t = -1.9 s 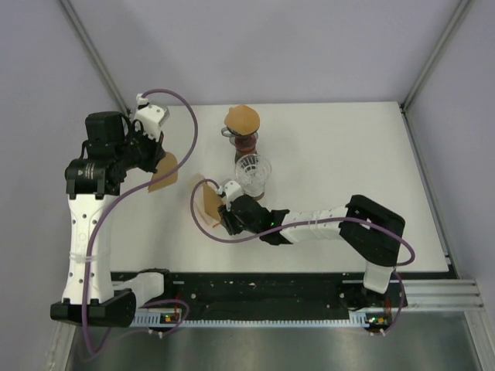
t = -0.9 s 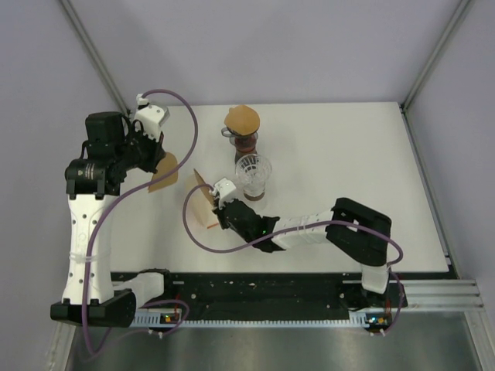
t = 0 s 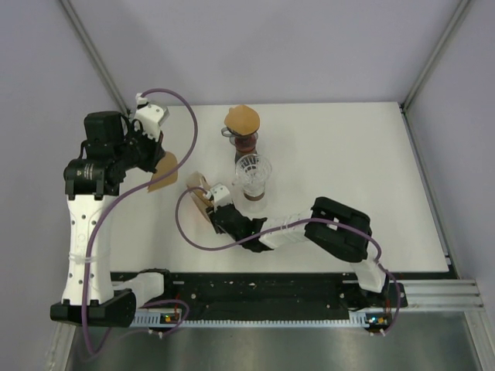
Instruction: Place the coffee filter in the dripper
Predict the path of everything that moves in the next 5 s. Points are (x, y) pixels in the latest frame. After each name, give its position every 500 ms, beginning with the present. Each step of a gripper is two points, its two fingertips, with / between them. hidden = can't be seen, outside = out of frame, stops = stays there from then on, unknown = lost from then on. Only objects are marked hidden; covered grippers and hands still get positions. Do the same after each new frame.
brown paper coffee filter: (163, 172) (168, 171) (189, 174) (210, 181) (215, 190) (215, 190) (218, 193) (221, 201) (228, 205) (220, 205) (209, 199)
brown paper coffee filter: (163, 172) (168, 171) (189, 174) (210, 181) (215, 191) (215, 191) (217, 195) (220, 202) (227, 207) (217, 208) (207, 201)
robot's left gripper: (164, 153)/(164, 153) (167, 152)/(167, 152) (185, 157)/(185, 157) (198, 168)/(198, 168) (199, 175)/(199, 175) (199, 175)/(199, 175) (202, 175)/(202, 175) (216, 173)/(216, 173) (223, 181)/(223, 181) (217, 184)/(217, 184) (206, 177)/(206, 177)
robot's right gripper: (212, 216)/(221, 210) (206, 223)/(218, 211) (234, 203)/(242, 185) (252, 210)/(256, 194) (246, 197)/(247, 185) (241, 196)/(242, 187) (228, 198)/(228, 191) (227, 202)/(227, 202) (228, 209)/(228, 208) (221, 205)/(221, 205) (207, 194)/(208, 194)

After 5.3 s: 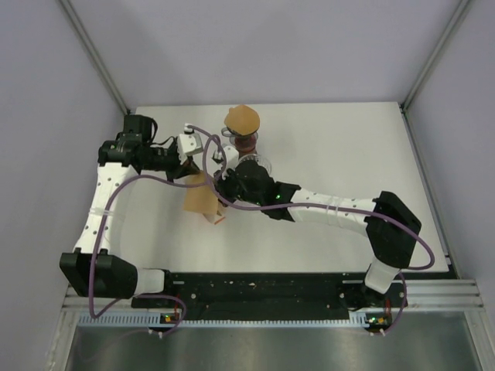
brown paper coffee filter: (202, 195) (201, 186) (200, 178) (201, 175) (202, 173) (204, 171) (205, 170) (207, 169) (209, 168) (215, 158) (223, 144)
brown paper coffee filter: (200, 196) (199, 188) (198, 181) (199, 178) (199, 176) (201, 178) (202, 182) (209, 192) (219, 205) (234, 218) (245, 228)
robot's left gripper: (199, 171)/(199, 171) (195, 162)/(195, 162) (198, 158)/(198, 158) (199, 159)/(199, 159) (198, 154)/(198, 154) (201, 148)/(201, 148) (201, 154)/(201, 157) (201, 158)/(202, 168) (199, 151)/(201, 168) (198, 153)/(201, 170) (186, 127)/(196, 147)
robot's right gripper: (209, 191)/(209, 191) (205, 177)/(205, 177) (207, 173)/(207, 173) (207, 174)/(207, 174) (208, 169)/(209, 169) (210, 166)/(210, 165) (208, 169)/(208, 169) (210, 169)/(210, 169) (213, 170)/(213, 169) (212, 167)/(213, 167) (223, 151)/(223, 150)

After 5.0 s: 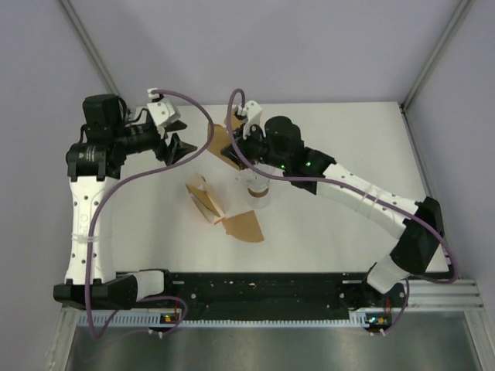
brown paper coffee filter: (223, 145) (263, 137) (314, 136) (344, 146) (344, 151) (344, 153) (345, 152) (345, 152) (341, 151) (336, 149) (335, 149)
brown paper coffee filter: (244, 227) (247, 230) (247, 230) (247, 230) (247, 229) (246, 228) (247, 235) (233, 227) (214, 205) (201, 190) (207, 193)
robot's left gripper: (187, 127)/(197, 147) (206, 179)/(210, 203) (257, 232)/(254, 256) (268, 230)/(273, 254) (257, 224)/(264, 244) (262, 228)/(267, 240) (263, 238)/(263, 238) (247, 214)/(247, 214) (208, 160)/(208, 160) (196, 162)/(196, 162) (198, 169)/(198, 169)
robot's right gripper: (222, 151)/(222, 151) (273, 136)/(274, 136) (321, 140)/(322, 140) (343, 152)/(344, 152) (344, 155)/(345, 155) (343, 158)/(343, 158) (345, 158)/(345, 158) (345, 158)/(345, 158) (341, 156)/(342, 156) (335, 155)/(336, 155) (334, 155)/(334, 155)

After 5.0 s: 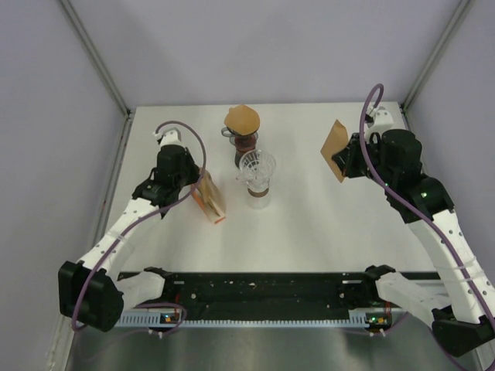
brown paper coffee filter: (335, 149) (334, 149) (334, 148) (334, 148) (328, 150) (296, 164) (265, 175) (260, 171) (256, 167) (252, 165) (250, 179)
robot's left gripper: (198, 169)/(198, 169) (193, 172)/(193, 172) (194, 179)/(194, 179) (192, 182)/(200, 178) (184, 179)/(203, 169) (197, 160)/(218, 161) (224, 170)/(232, 190) (243, 176)/(244, 183) (246, 179)/(246, 179) (242, 178)/(242, 178) (238, 194)/(238, 194)
robot's right gripper: (334, 155)/(334, 155) (334, 155)/(334, 155) (333, 154)/(334, 154) (333, 154)/(334, 154) (332, 154)/(333, 154) (314, 158)/(315, 157) (263, 183)/(263, 183) (252, 181)/(252, 180) (261, 187)/(261, 171) (273, 192)/(271, 179) (286, 175)/(286, 153)

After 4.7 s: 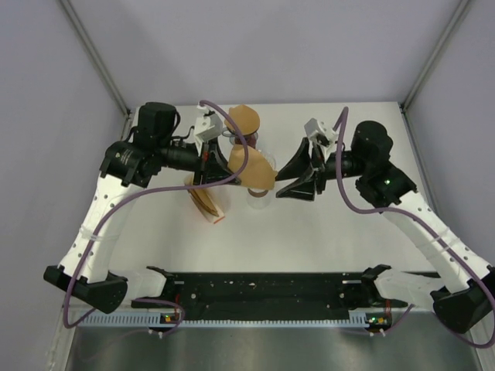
brown paper coffee filter: (251, 168) (248, 190) (249, 189) (256, 165) (263, 140) (273, 116) (276, 114) (279, 111) (276, 112) (273, 112) (259, 114)
robot's left gripper: (241, 181)/(241, 181) (236, 196)/(236, 196) (236, 194)/(236, 194) (237, 189)/(237, 189) (218, 132)/(232, 162) (248, 139)/(250, 161) (256, 129)/(259, 137) (243, 136)/(247, 140) (256, 126)/(257, 130) (269, 129)/(269, 129) (236, 113)/(236, 113)
robot's right gripper: (276, 192)/(273, 178) (282, 168)/(280, 144) (247, 179)/(246, 169) (242, 173)/(242, 173) (261, 131)/(261, 131) (286, 96)/(286, 96) (284, 96)/(284, 96) (290, 95)/(290, 95) (289, 95)/(289, 95) (288, 95)/(288, 95) (288, 124)/(304, 111)

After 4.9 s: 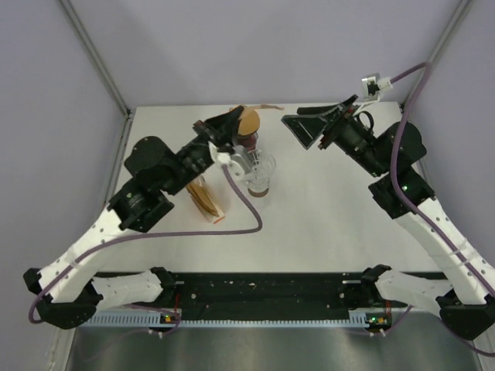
brown paper coffee filter: (259, 109) (260, 151) (267, 169) (267, 172) (268, 174) (268, 176) (269, 178) (270, 181) (270, 183) (271, 185) (271, 188)
robot's left gripper: (244, 110)/(244, 110) (245, 152)/(245, 152) (251, 167)/(251, 167) (251, 158)/(255, 177) (245, 169)/(248, 186) (251, 179)/(252, 191) (256, 181)/(256, 182) (254, 180)/(254, 183) (256, 181)/(257, 185) (257, 180)/(258, 185) (255, 187)/(255, 191)
robot's right gripper: (284, 116)/(299, 108) (285, 165)/(291, 137) (275, 172)/(273, 155) (266, 180)/(266, 180) (277, 197)/(277, 196) (279, 202)/(279, 201) stops

